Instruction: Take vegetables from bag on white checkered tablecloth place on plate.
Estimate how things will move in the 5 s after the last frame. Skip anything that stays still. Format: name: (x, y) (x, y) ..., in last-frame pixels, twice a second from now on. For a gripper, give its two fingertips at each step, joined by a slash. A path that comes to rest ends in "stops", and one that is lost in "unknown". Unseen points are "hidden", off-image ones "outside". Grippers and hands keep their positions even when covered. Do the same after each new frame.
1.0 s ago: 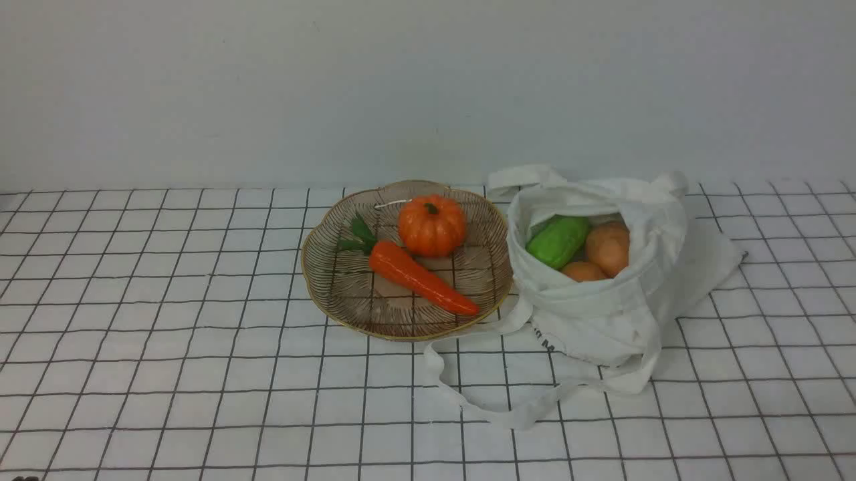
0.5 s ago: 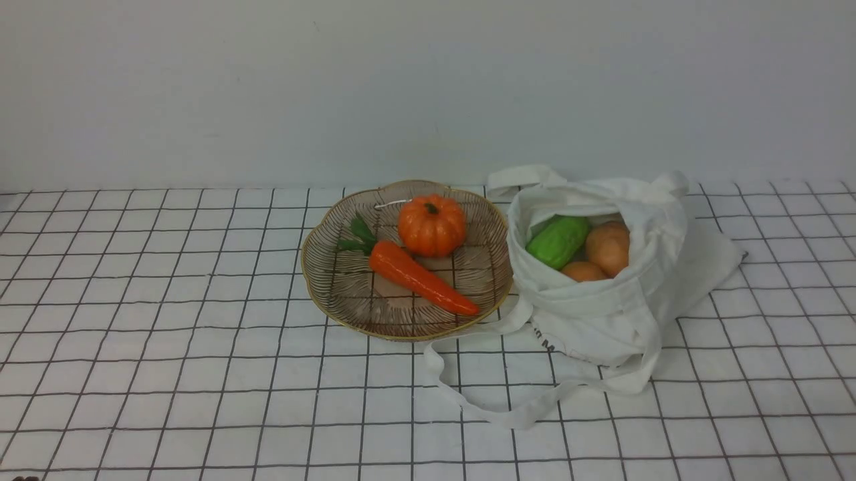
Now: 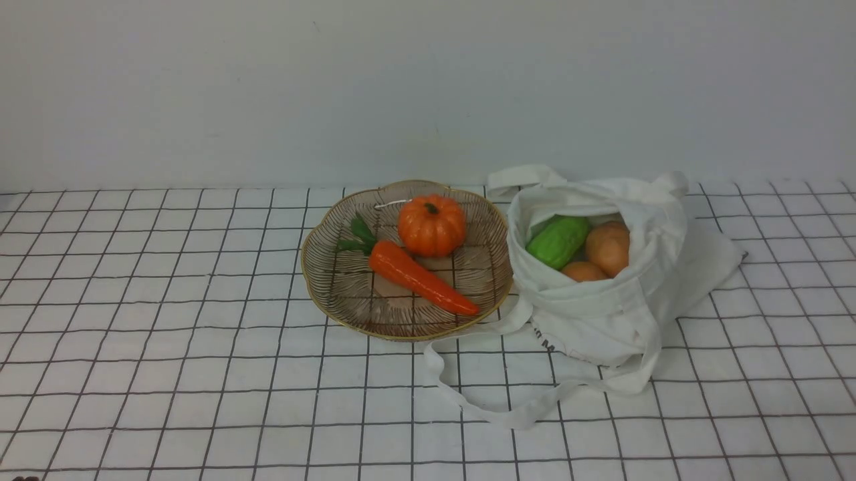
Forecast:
green gourd: (558, 242) (558, 242) (558, 242) (558, 242) (558, 242) (559, 243) (563, 249) (567, 246) (564, 243) (521, 225) (439, 188)
robot's right gripper: outside outside outside outside (595, 224)/(613, 223) (537, 246)/(583, 247) (531, 259)/(577, 272) (536, 249)/(572, 259) (551, 239)/(591, 246) (511, 242)/(549, 250) (397, 228)/(428, 220)

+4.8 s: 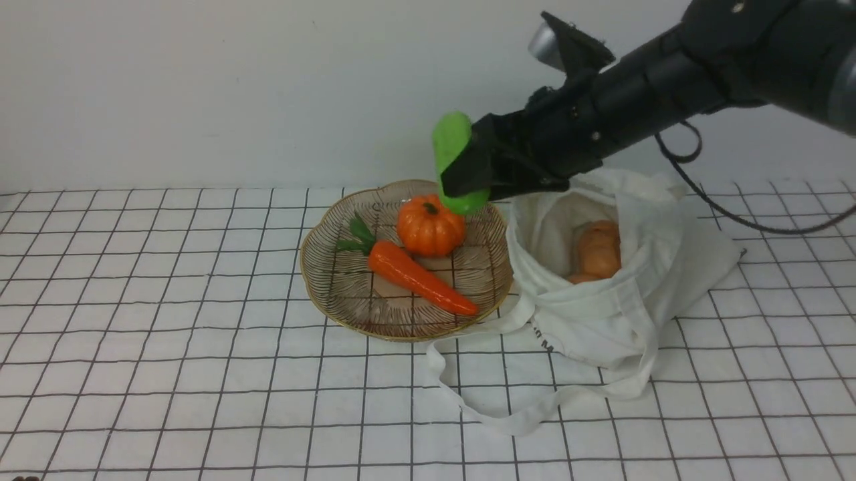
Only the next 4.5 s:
green gourd: (459, 163) (410, 226) (371, 277) stops
robot's right gripper: (449, 184)/(482, 189) (383, 245)/(418, 229) (426, 224)/(472, 205) outside outside outside outside outside outside outside

